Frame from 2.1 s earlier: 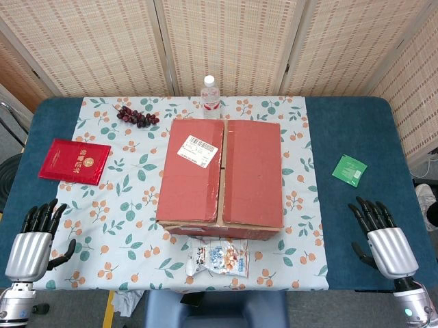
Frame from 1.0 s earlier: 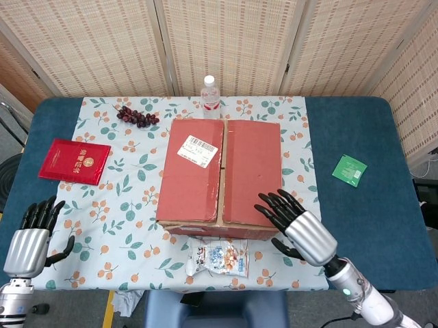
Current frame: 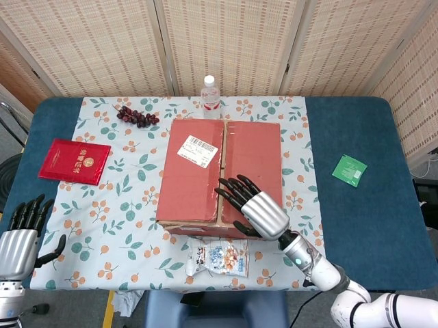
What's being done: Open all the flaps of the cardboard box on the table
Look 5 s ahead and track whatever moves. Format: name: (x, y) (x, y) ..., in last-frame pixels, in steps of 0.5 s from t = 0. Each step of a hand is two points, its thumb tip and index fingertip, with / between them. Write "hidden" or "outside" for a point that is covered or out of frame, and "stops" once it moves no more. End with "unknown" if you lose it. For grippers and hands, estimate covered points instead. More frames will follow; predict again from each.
red cardboard box: (220, 179) (220, 179) (221, 178) (226, 176) (232, 175) (230, 178) stops
left hand: (64, 235)/(53, 200) (64, 235)/(53, 200) (64, 235)/(53, 200) (65, 236)/(54, 200) (79, 237)/(71, 202) (108, 239)/(107, 203) (142, 233)/(141, 196) (166, 228)/(166, 191) (183, 225)/(184, 189) (189, 222)/(190, 187) (192, 221)/(194, 183)
right hand: (235, 222)/(215, 189) (236, 225)/(215, 193) (237, 222)/(218, 186) (264, 218)/(253, 179) (313, 222)/(313, 184) (348, 235)/(353, 196) (363, 233)/(373, 195) (372, 230)/(385, 190) (376, 227)/(391, 187) (379, 225)/(396, 184) (379, 226)/(395, 186)

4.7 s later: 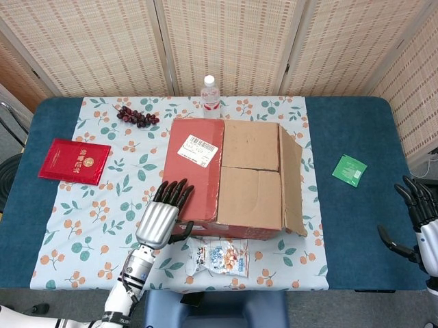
red cardboard box: (230, 179) (230, 179) (230, 178) (229, 176) (220, 175) (225, 178) (223, 179) stops
left hand: (192, 222)/(193, 186) (193, 220)/(195, 182) (189, 217)/(190, 175) (172, 208)/(169, 166) (143, 195)/(133, 156) (106, 198)/(91, 160) (86, 211)/(73, 175) (72, 214)/(58, 179) (66, 217)/(51, 181) (61, 217)/(46, 181) (56, 217)/(39, 181)
right hand: (379, 225)/(395, 185) (379, 226)/(395, 186) (378, 227)/(394, 187) (376, 228)/(390, 188) (371, 228)/(383, 188) (360, 228)/(368, 188) (317, 205)/(310, 166) (280, 186)/(265, 150) (262, 179)/(243, 146) (255, 171)/(237, 140) (251, 152)/(235, 117)

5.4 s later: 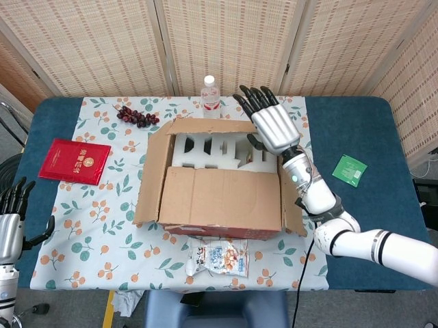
red cardboard box: (221, 179) (221, 171) (221, 163) (222, 161) (222, 161) (222, 161) (222, 161) (222, 161) (222, 161) (222, 163) (222, 170)
left hand: (53, 217)/(34, 182) (42, 213)/(23, 180) (37, 212)/(17, 179) (42, 214)/(23, 181) (48, 216)/(31, 182) (50, 217)/(34, 182) (51, 216)/(35, 182) (54, 216)/(39, 183) (59, 217)/(45, 184) (62, 218)/(49, 185) (65, 219)/(53, 186)
right hand: (248, 135)/(233, 96) (251, 103)/(241, 61) (248, 97)/(239, 55) (261, 129)/(250, 87) (267, 160)/(258, 118) (260, 175)/(253, 136) (254, 185)/(246, 147) (253, 189)/(245, 148) (256, 198)/(245, 150) (263, 238)/(247, 184) (281, 262)/(263, 210)

